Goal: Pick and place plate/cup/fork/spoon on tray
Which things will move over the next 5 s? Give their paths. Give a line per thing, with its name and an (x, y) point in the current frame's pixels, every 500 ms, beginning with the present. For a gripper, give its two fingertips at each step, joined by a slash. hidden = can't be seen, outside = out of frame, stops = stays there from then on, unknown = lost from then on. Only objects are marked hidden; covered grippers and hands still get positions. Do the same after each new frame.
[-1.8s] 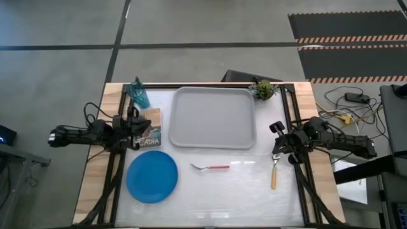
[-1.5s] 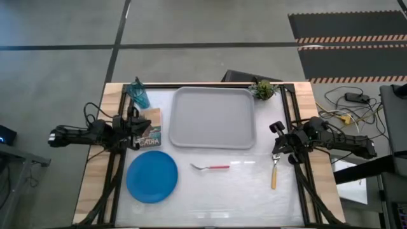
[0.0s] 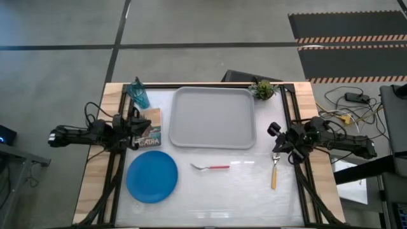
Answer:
robot's right gripper: (269, 151)/(269, 151) (259, 131)/(259, 131) (248, 125)/(248, 125) (237, 132)/(237, 132) (218, 138)/(218, 138) (196, 142)/(196, 142) (180, 150)/(180, 150) (176, 161)/(176, 161) (175, 162)/(175, 162) (173, 163)/(175, 156) (172, 166)/(175, 157)

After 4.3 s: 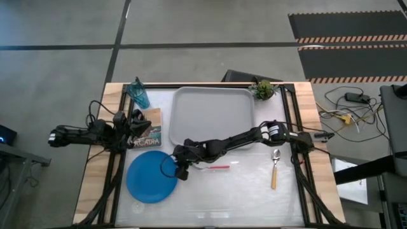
blue plate: (152, 177) (152, 177) (152, 177) (152, 177) (149, 176) (147, 176) (148, 183) (159, 175) (170, 155) (187, 127) (193, 113)
robot's right gripper: (174, 162)/(175, 159) (172, 165)/(175, 156) (172, 166)/(175, 157) (173, 165)/(176, 157) (172, 171)/(174, 163) (169, 170)/(170, 165) (167, 165)/(167, 165) (170, 158)/(170, 158) (182, 128)/(182, 128) (200, 100)/(200, 100) (206, 93)/(206, 93)

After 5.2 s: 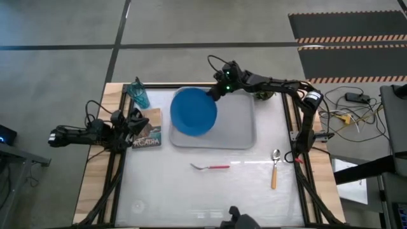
robot's left gripper: (148, 120)/(148, 120) (144, 115)/(144, 115) (143, 114)/(143, 114) (144, 115)/(144, 115) (147, 112)/(147, 112) (158, 107)/(158, 107) (169, 104)/(169, 104) (150, 96)/(150, 96) (148, 94)/(148, 94) (139, 89)/(145, 91) (139, 89)/(146, 92)
robot's right gripper: (206, 93)/(206, 93) (211, 96)/(211, 96) (213, 96)/(215, 95) (208, 99)/(210, 96) (215, 130)/(214, 125) (232, 152)/(230, 147) (246, 151)/(244, 146) (250, 151)/(247, 146) stops

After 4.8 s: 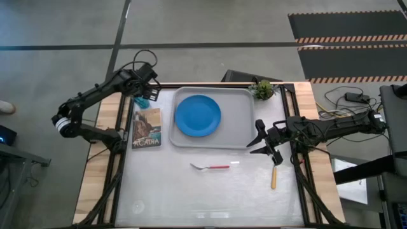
translucent teal cup: (139, 95) (139, 95) (139, 92) (160, 91) (197, 93) (221, 97) (225, 100) (225, 98) (224, 99) (223, 100) (215, 107)
robot's left gripper: (140, 90)/(147, 92) (141, 90)/(145, 92) (144, 91)/(144, 91) (162, 91)/(162, 91) (200, 96)/(200, 96) (221, 99)/(221, 99) (228, 103)/(228, 103) (226, 99)/(226, 99) (226, 98)/(226, 99) (227, 93)/(229, 94) (226, 89)/(228, 91)
robot's right gripper: (250, 152)/(247, 147) (250, 152)/(247, 148) (250, 152)/(247, 148) (255, 152)/(252, 147) (262, 151)/(259, 146) (268, 152)/(265, 148) stops

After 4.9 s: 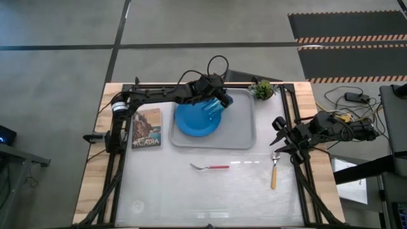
translucent teal cup: (216, 107) (212, 107) (212, 107) (212, 107) (212, 107) (211, 106) (214, 98) (222, 95) (228, 96) stops
robot's left gripper: (225, 87)/(227, 89) (214, 112)/(216, 115) (201, 124)/(202, 126) (203, 121)/(207, 127) (206, 117)/(210, 122) (210, 115)/(211, 116) (211, 106)/(211, 106) (217, 101)/(217, 101) (225, 101)/(225, 101) (230, 100)/(230, 100) (227, 101)/(227, 101)
robot's right gripper: (267, 153)/(264, 148) (255, 140)/(254, 136) (248, 139)/(248, 135) (247, 139)/(247, 135) (247, 139)/(247, 135) (247, 139)/(247, 135) (248, 140)/(248, 136) (254, 139)/(253, 134) (254, 139)/(253, 134) (254, 139)/(253, 134) (252, 129)/(252, 126)

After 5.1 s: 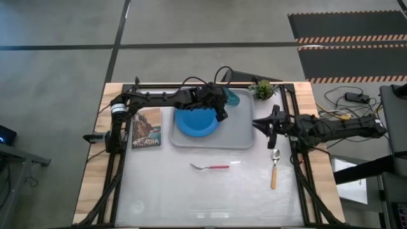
translucent teal cup: (228, 97) (228, 98) (228, 98) (228, 98) (228, 100) (228, 103) (230, 103) (237, 103) stops
robot's left gripper: (228, 101)/(228, 101) (228, 102)/(228, 102) (228, 102)/(228, 102) (228, 102)/(228, 102) (228, 102)/(228, 102) (229, 99)/(230, 101) (232, 100)/(233, 103) (229, 108)/(230, 111) (209, 162)/(208, 166) (191, 152)/(191, 155) (181, 144)/(181, 148)
robot's right gripper: (251, 125)/(251, 123) (240, 103)/(240, 103) (229, 90)/(229, 90) (226, 91)/(226, 91) (228, 92)/(228, 92) (229, 93)/(229, 93) (233, 94)/(233, 94) (239, 93)/(239, 93) (242, 114)/(242, 114) (241, 123)/(242, 123) (240, 109)/(240, 109)

